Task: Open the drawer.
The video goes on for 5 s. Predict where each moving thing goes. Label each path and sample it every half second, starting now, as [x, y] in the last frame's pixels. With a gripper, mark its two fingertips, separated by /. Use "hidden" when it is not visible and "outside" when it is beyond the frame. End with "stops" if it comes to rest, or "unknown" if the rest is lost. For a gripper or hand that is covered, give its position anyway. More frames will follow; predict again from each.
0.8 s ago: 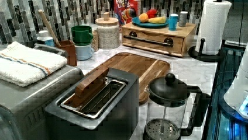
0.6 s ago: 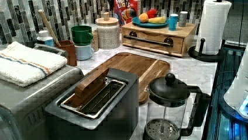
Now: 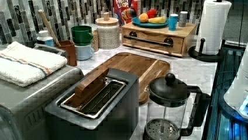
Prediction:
black robot gripper: [109, 10]/[129, 5] [114, 21]/[128, 15] [126, 29]/[134, 22] [138, 31]/[144, 24] [144, 30]/[151, 23] [143, 31]/[150, 24] [138, 33]/[145, 25] [134, 35]/[142, 28] [135, 42]/[143, 35] [137, 48]/[145, 40] [135, 48]/[144, 41]

